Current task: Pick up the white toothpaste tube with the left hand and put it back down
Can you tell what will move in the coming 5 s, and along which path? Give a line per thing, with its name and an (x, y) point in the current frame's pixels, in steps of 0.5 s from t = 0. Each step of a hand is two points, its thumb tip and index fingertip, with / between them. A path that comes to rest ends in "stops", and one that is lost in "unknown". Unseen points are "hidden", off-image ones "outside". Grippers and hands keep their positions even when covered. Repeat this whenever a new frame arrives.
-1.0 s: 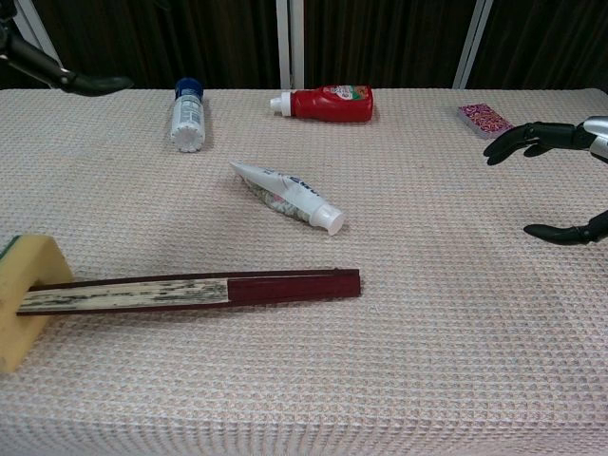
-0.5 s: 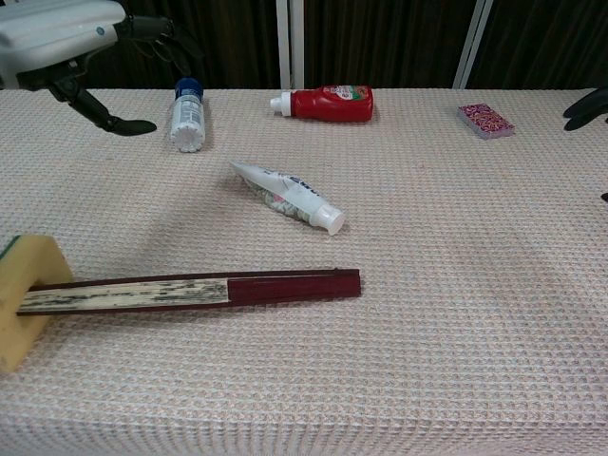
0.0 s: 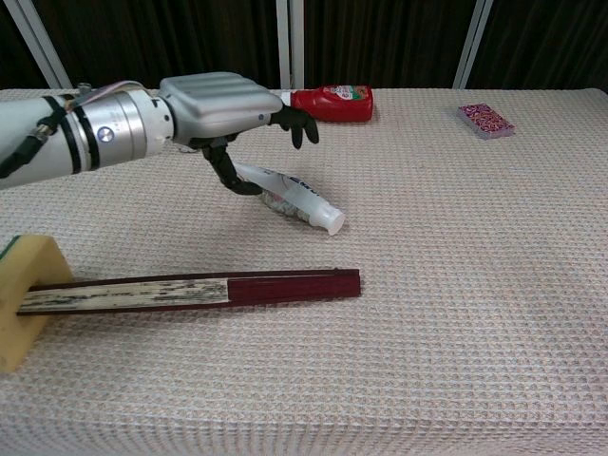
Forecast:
white toothpaste tube: (290, 197) (288, 197) (276, 200) (274, 196) (304, 174) (333, 170) (333, 172) (330, 174) (324, 182) (315, 193) (311, 191)
left robot hand: (261, 191)/(297, 146) (282, 212)/(311, 188) (278, 212)/(295, 191) (282, 205)/(289, 180) (312, 185)/(315, 150) (341, 184)/(344, 144) (343, 186)/(345, 144) (339, 188)/(341, 145) (331, 196)/(335, 155) (318, 207)/(325, 172) (317, 203)/(324, 170)
right robot hand: outside outside outside outside outside (444, 151)/(410, 89) (417, 151)/(388, 109) (404, 147)/(383, 114) (401, 152)/(384, 127) (400, 146)/(396, 144) (388, 146)/(383, 144)

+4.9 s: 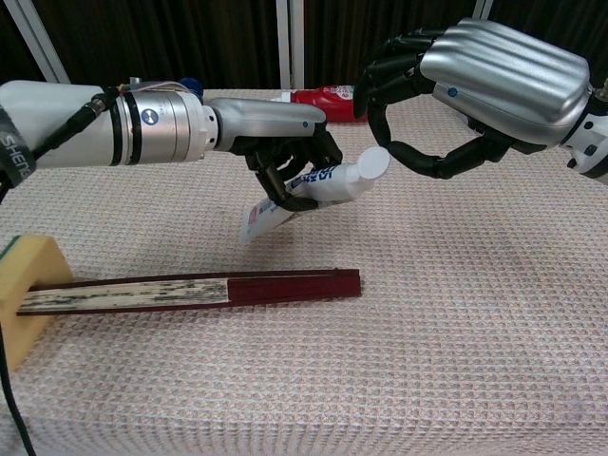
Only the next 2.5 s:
white toothpaste tube: (312, 192) (308, 189) (275, 184) (253, 178) stops
left robot hand: (317, 204)/(324, 171) (317, 200)/(323, 167) (283, 193)/(289, 165) (225, 174)/(237, 143) (189, 159)/(206, 122) outside
right robot hand: (389, 146)/(385, 144) (381, 143)/(377, 143) (469, 109)/(464, 109) outside outside outside

